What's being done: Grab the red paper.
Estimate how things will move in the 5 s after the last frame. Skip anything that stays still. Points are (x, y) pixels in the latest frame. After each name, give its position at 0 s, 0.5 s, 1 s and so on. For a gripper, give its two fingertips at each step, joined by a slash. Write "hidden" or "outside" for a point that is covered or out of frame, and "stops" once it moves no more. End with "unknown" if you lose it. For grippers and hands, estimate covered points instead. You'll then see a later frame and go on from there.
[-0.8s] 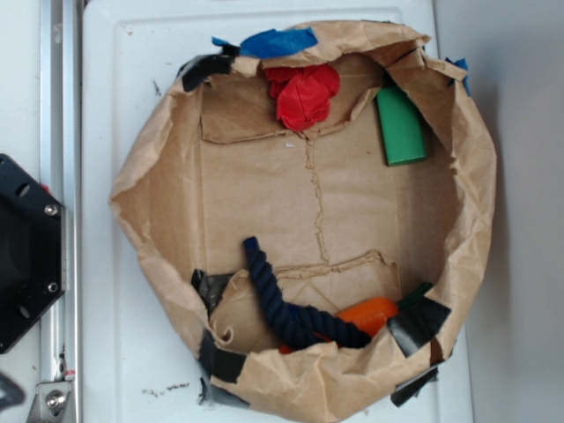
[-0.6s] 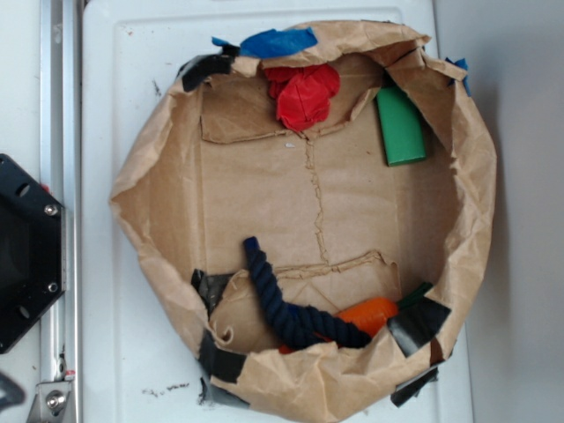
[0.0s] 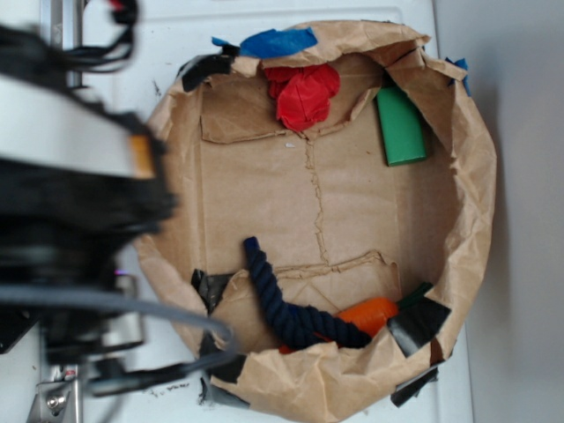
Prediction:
black robot gripper: (101, 181)/(110, 282) (253, 195)/(255, 293) (270, 201)/(299, 281) (287, 208)/(342, 270) (290, 198)/(358, 248) (276, 167)/(341, 215) (288, 142)/(352, 189) (295, 129)/(357, 173) (293, 123)/(355, 162) (282, 125)/(349, 150) (274, 118)/(344, 136)

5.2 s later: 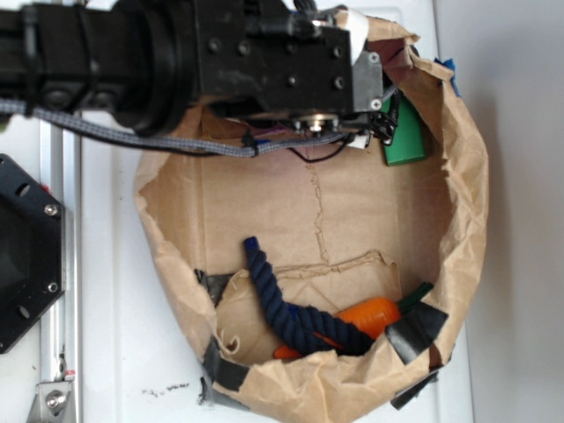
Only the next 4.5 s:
crumpled red paper: hidden (302, 93) (302, 94) (302, 95) (303, 95) (305, 95) (304, 100) (299, 105) (311, 109) (292, 143)
black robot gripper: (271, 115)/(342, 130) (267, 108)/(339, 124) (266, 103)/(338, 119) (267, 95)/(338, 110) (268, 90)/(337, 104) (272, 90)/(335, 106) (279, 93)/(333, 109) (279, 98)/(323, 111) (291, 95)/(337, 113) (276, 119)/(321, 155)

